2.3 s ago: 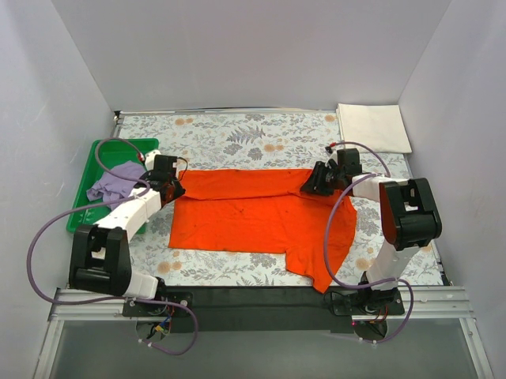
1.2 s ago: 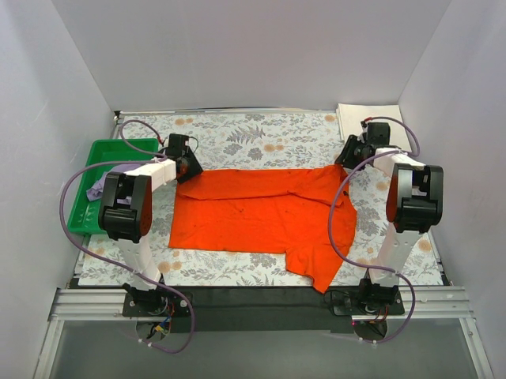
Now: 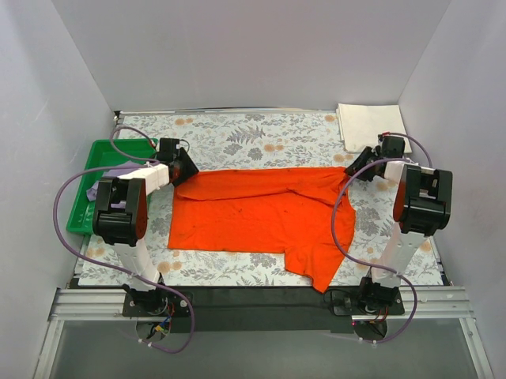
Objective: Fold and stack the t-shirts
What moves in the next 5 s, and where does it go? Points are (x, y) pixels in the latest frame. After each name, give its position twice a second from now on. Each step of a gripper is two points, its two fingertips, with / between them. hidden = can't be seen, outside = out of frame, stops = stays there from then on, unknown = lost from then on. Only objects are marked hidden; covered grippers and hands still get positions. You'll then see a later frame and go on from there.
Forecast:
orange t-shirt: (270, 215) (270, 215) (270, 215) (270, 215) (270, 215) (270, 215) (270, 216) (270, 216) (269, 215) (269, 207) (270, 197)
robot's left gripper: (190, 179)/(194, 168) (189, 174)/(199, 155) (186, 206)/(197, 188) (187, 217)/(198, 200) (187, 213)/(198, 196) (187, 213)/(198, 196) (188, 213)/(199, 196) (189, 184)/(198, 167) (189, 186)/(197, 170) (190, 176)/(197, 160) (192, 168)/(199, 151)
robot's right gripper: (347, 170)/(349, 172) (333, 161)/(342, 163) (307, 184)/(314, 182) (298, 180)/(304, 177) (298, 181)/(298, 180) (291, 198)/(291, 198) (292, 209)/(299, 207) (340, 164)/(349, 166) (334, 167)/(339, 170) (347, 164)/(347, 164) (345, 153)/(350, 157)

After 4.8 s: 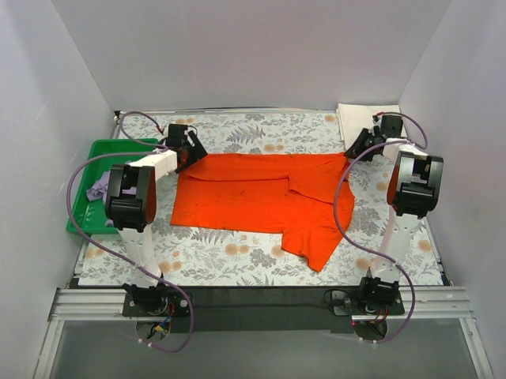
robot's left gripper: (193, 167)/(199, 150) (186, 174)/(190, 155) (189, 180)/(187, 165) (190, 176)/(188, 166) (187, 171)/(187, 169) (185, 183)/(186, 176) (173, 184)/(176, 169) (171, 232)/(175, 218) (175, 229)/(176, 226) stops
robot's right gripper: (346, 153)/(348, 155) (342, 160)/(349, 164) (331, 189)/(341, 193) (331, 192)/(342, 195) (331, 192)/(342, 195) (331, 193)/(342, 196) (338, 203)/(351, 208) (340, 226)/(351, 231) (338, 230)/(350, 234) (337, 226)/(346, 231) (344, 229)/(344, 229)

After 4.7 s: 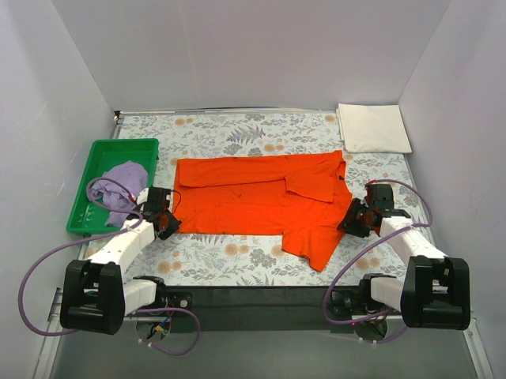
orange t-shirt: (270, 200) (269, 200) (269, 198) (268, 187) (268, 186) stops
robot's left gripper: (176, 227)/(176, 227) (173, 225)/(173, 225) (172, 214)/(172, 214) (171, 199)/(171, 199) (174, 191)/(174, 191) (177, 190)/(177, 190) (180, 186)/(185, 172) (224, 214)/(234, 200) (265, 219)/(276, 208) (288, 220)/(293, 215) (296, 207)/(296, 207)
robot's right gripper: (340, 226)/(346, 229) (345, 234)/(345, 234) (349, 213)/(349, 213) (348, 197)/(348, 197) (348, 192)/(348, 192) (346, 194)/(348, 194) (337, 201)/(346, 204) (331, 225)/(340, 228) (332, 227)/(332, 227) (331, 219)/(331, 219) (330, 184)/(330, 184)

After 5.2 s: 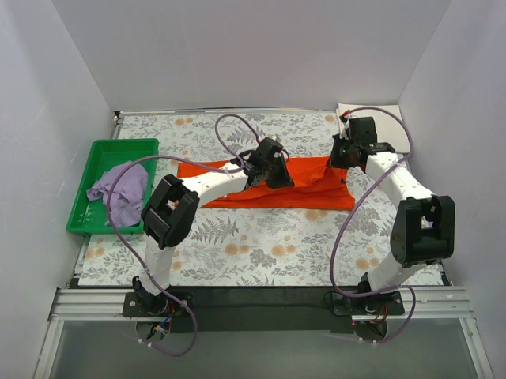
robot's left gripper: (296, 183)/(296, 183) (289, 182)/(289, 182) (284, 175)/(284, 175) (282, 175)/(288, 164) (238, 174)/(248, 157) (200, 197)/(205, 186) (204, 193)/(209, 179) (208, 178)/(214, 164) (198, 172)/(202, 163) (192, 181)/(195, 176) (184, 178)/(190, 163)
robot's right gripper: (328, 163)/(328, 163) (321, 152)/(321, 152) (322, 153)/(322, 153) (321, 157)/(329, 158) (344, 171)/(354, 174) (346, 191)/(354, 194) (345, 187)/(353, 191) (344, 186)/(352, 190) (341, 188)/(349, 191) (341, 190)/(349, 193) (345, 190)/(353, 193)

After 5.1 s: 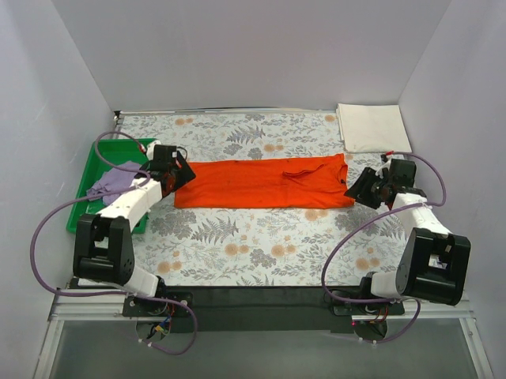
orange t-shirt: (266, 183) (266, 183) (266, 185) (267, 194) (269, 199) stops
robot's left gripper: (181, 188)/(187, 171) (179, 208)/(184, 194) (179, 203)/(181, 198) (179, 208)/(179, 208) (169, 223)/(176, 205) (170, 212)/(177, 192) (174, 213)/(181, 193) (176, 213)/(183, 193) (178, 213)/(185, 193) (181, 216)/(188, 197) (197, 210)/(207, 193)
robot's right gripper: (347, 193)/(356, 198) (342, 203)/(350, 209) (344, 201)/(349, 205) (353, 211)/(353, 211) (358, 197)/(367, 202) (315, 192)/(320, 193) (300, 176)/(305, 177) (299, 168)/(304, 169) (295, 187)/(300, 187) (286, 186)/(290, 186) (296, 182)/(305, 182)

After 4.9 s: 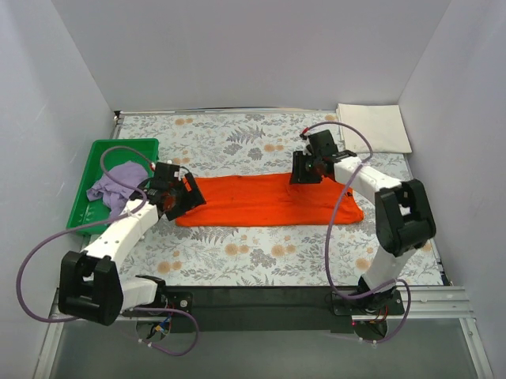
orange t-shirt: (270, 199) (270, 199) (263, 197) stops
robot's left gripper: (194, 214)/(202, 196) (211, 192)/(224, 179) (205, 200)/(213, 187) (230, 233)/(235, 215) (210, 232)/(217, 213) (201, 239)/(209, 223) (213, 247)/(222, 231) (229, 256)/(236, 247) (233, 252)/(233, 251) (225, 262)/(229, 255) (202, 248)/(209, 230)
robot's right gripper: (291, 181)/(300, 181) (319, 215)/(331, 216) (314, 196)/(325, 197) (302, 146)/(312, 143) (284, 182)/(294, 177) (248, 255)/(253, 249) (261, 273)/(266, 267) (263, 267)/(269, 261) (263, 267)/(270, 261) (261, 267)/(267, 260) (245, 275)/(252, 264)

